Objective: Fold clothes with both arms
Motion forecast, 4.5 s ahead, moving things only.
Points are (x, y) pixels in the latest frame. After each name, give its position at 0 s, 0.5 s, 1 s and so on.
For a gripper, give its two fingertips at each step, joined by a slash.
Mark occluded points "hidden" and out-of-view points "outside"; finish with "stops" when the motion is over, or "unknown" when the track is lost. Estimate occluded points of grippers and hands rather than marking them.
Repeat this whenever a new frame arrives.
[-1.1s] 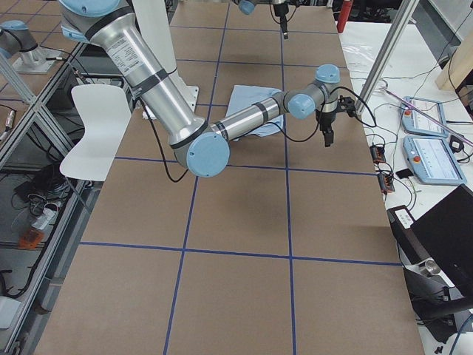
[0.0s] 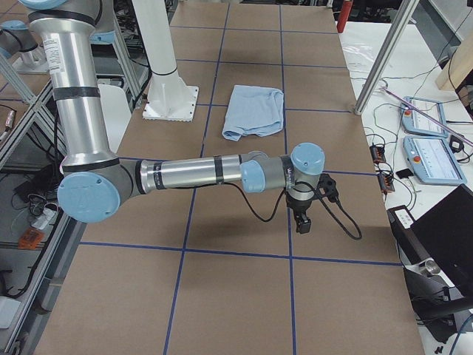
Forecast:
robot's left gripper: outside/(281, 5) outside/(275, 7) outside/(269, 1) stops
robot's right gripper: (291, 206)/(300, 229) (269, 229)/(275, 254) (261, 228)/(261, 255) (255, 231)/(252, 257) (252, 227)/(249, 254) (252, 220)/(247, 246) stops

